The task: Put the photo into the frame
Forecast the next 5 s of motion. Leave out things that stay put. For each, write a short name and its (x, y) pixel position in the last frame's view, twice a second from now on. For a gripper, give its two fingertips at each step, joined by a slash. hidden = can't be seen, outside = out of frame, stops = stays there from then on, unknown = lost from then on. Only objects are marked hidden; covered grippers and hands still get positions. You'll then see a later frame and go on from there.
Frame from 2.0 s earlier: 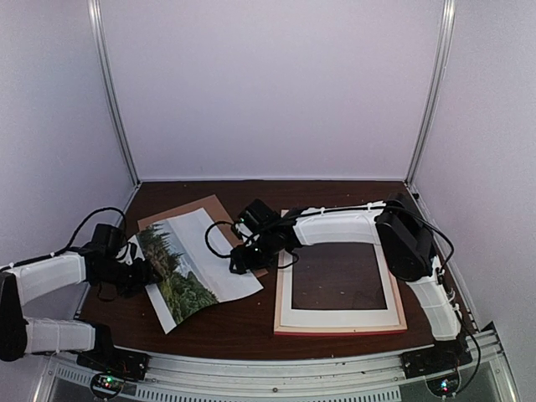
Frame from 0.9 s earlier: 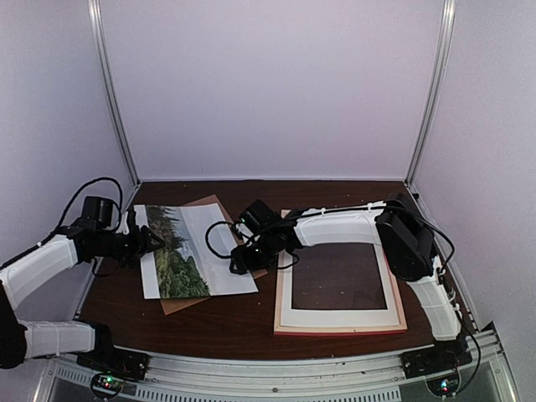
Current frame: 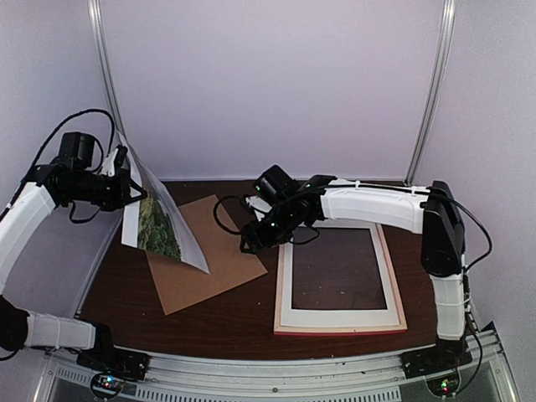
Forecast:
landscape photo: (159, 214) (134, 182) (179, 210) (225, 238) (259, 260) (256, 262) (261, 262) (285, 260) (324, 270) (337, 269) (336, 269)
robot's left gripper: (146, 195)/(146, 195) (127, 170)/(127, 170) (200, 209)/(201, 209) (267, 257)/(267, 257) (287, 260)/(291, 260) (290, 269)/(298, 268) (290, 272)/(304, 271) (287, 260)/(307, 261) (279, 247)/(304, 253) (267, 242)/(293, 250) (262, 239)/(288, 248)
robot's right gripper: (242, 250)/(262, 243) (266, 249)/(286, 243) (285, 222)/(308, 223) (294, 225)/(317, 232) (291, 225)/(313, 236) (295, 233)/(308, 240) (304, 239)/(307, 240) (334, 238)/(334, 238) (368, 245)/(368, 245) (375, 238)/(375, 238) (376, 237)/(376, 237)

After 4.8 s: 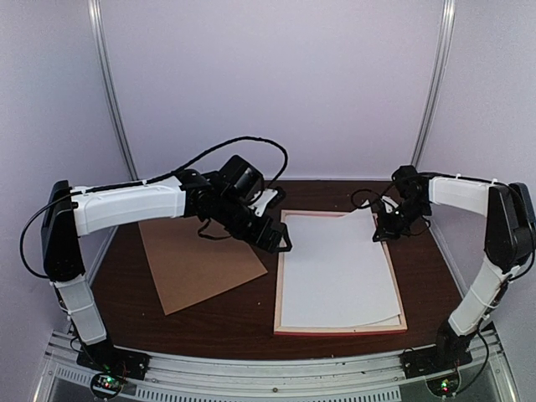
brown backing board: (198, 253) (198, 253) (198, 253) (198, 253) (198, 253) (198, 253) (198, 253) (198, 253) (199, 252) (202, 247) (201, 237)
robot's left gripper: (263, 239)/(290, 248) (258, 239)/(285, 249) (257, 239)/(284, 248) (254, 239)/(281, 248) (237, 232)/(265, 241) (180, 237)/(209, 240) (148, 258)/(175, 251) (141, 267)/(165, 253) (151, 265)/(172, 250) (157, 263)/(172, 247) (160, 239)/(171, 223)
robot's right gripper: (374, 239)/(375, 240) (375, 237)/(376, 237) (374, 243)/(375, 243) (370, 242)/(380, 245) (373, 242)/(388, 245) (341, 230)/(364, 230) (256, 240)/(278, 235) (240, 254)/(262, 250) (236, 254)/(256, 252) (240, 252)/(260, 252) (242, 253)/(261, 253)

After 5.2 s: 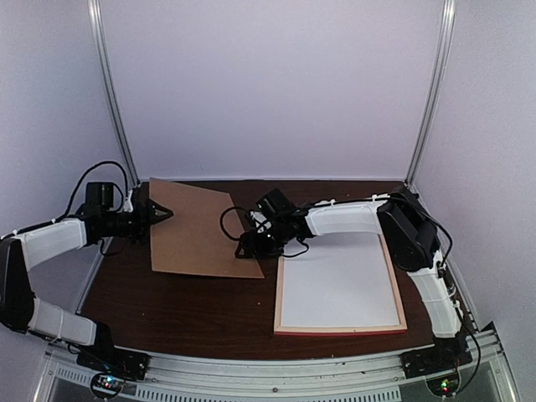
brown backing board: (198, 231) (193, 230) (189, 228) (182, 233) (175, 239) (185, 240) (196, 241) (215, 240) (242, 238) (254, 237) (265, 237)
robot's left gripper: (163, 230)/(172, 214) (161, 224)/(165, 219) (157, 215)/(157, 215) (144, 206)/(144, 206) (145, 215)/(145, 215) (152, 220)/(154, 219) (162, 222)/(169, 217) (190, 218)/(200, 211) (228, 213)/(241, 207) (244, 199)/(258, 190) (256, 206)/(271, 197)
robot's right gripper: (236, 257)/(255, 257) (231, 262)/(249, 262) (233, 267)/(252, 267) (245, 257)/(265, 257) (250, 258)/(270, 257) (251, 259)/(272, 258) (255, 257)/(276, 256) (250, 232)/(272, 233) (247, 176)/(268, 186) (248, 175)/(269, 186) (253, 175)/(274, 185)

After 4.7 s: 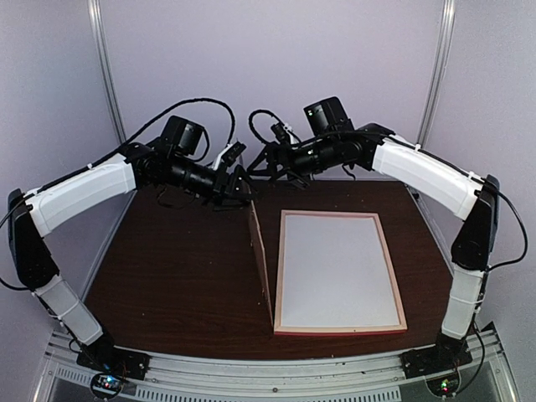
brown backing board: (259, 237) (271, 237) (282, 240) (293, 244) (307, 246) (331, 241) (348, 250) (349, 251) (350, 252) (349, 253) (352, 249)
robot's left gripper: (249, 206)/(263, 196) (263, 205)/(277, 196) (264, 209)/(280, 202) (250, 220)/(270, 217) (217, 226)/(244, 230) (216, 227)/(244, 232) (236, 236)/(261, 238) (246, 239)/(269, 240) (253, 238)/(275, 239) (262, 245)/(283, 246) (269, 258)/(288, 261)
robot's right gripper: (249, 172)/(270, 183) (259, 177)/(278, 186) (285, 189)/(295, 191) (308, 205)/(310, 205) (325, 218)/(326, 219) (359, 205)/(359, 205) (377, 222)/(377, 223) (380, 223)/(380, 224) (378, 225)/(379, 226) (376, 226)/(376, 227) (384, 223)/(385, 223)

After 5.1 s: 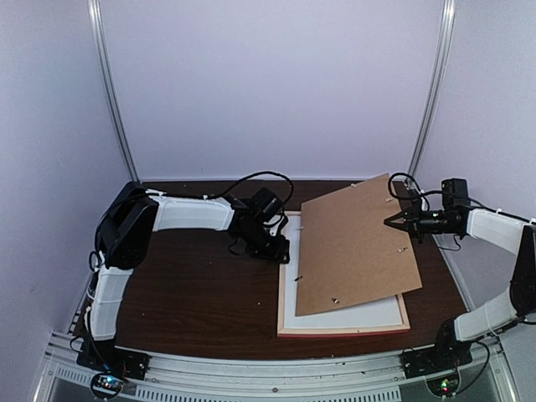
landscape photo: (338, 271) (334, 271) (313, 272) (297, 276) stops
brown backing board: (353, 247) (353, 246) (353, 244) (341, 245) (314, 251) (303, 256) (301, 260) (300, 261) stops
wooden picture frame: (338, 272) (335, 271) (314, 273) (298, 276) stops
robot's left gripper: (271, 259)/(288, 262) (273, 256)/(283, 258) (255, 257)/(263, 259) (234, 265)/(243, 266) (207, 236)/(234, 237) (182, 227)/(214, 230) (183, 230)/(215, 233) (185, 235)/(217, 238) (186, 235)/(217, 239) stops
robot's right gripper: (385, 222)/(385, 222) (386, 221)/(386, 221) (385, 219)/(385, 220) (375, 218)/(375, 219) (344, 219)/(344, 220) (330, 232)/(330, 232) (331, 235)/(331, 236) (331, 238)/(331, 239) stops

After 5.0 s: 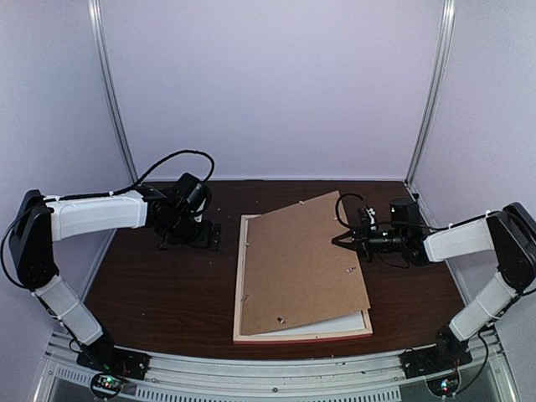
robot's left gripper: (188, 239)/(219, 243) (190, 242)/(221, 246) (206, 247)/(234, 252) (233, 240)/(258, 247) (245, 239)/(267, 247) (245, 242)/(268, 250) (246, 248)/(270, 255) (244, 253)/(268, 258) (237, 259)/(263, 265) (231, 255)/(259, 261) (227, 252)/(255, 260)
robot's right gripper: (332, 241)/(332, 242) (330, 242)/(330, 243) (328, 244)/(328, 244) (328, 245)/(329, 248) (328, 246)/(329, 249) (328, 246)/(329, 249) (328, 247)/(329, 250) (328, 250)/(329, 252) (327, 250)/(329, 253) (327, 254)/(332, 260) (327, 255)/(335, 261)

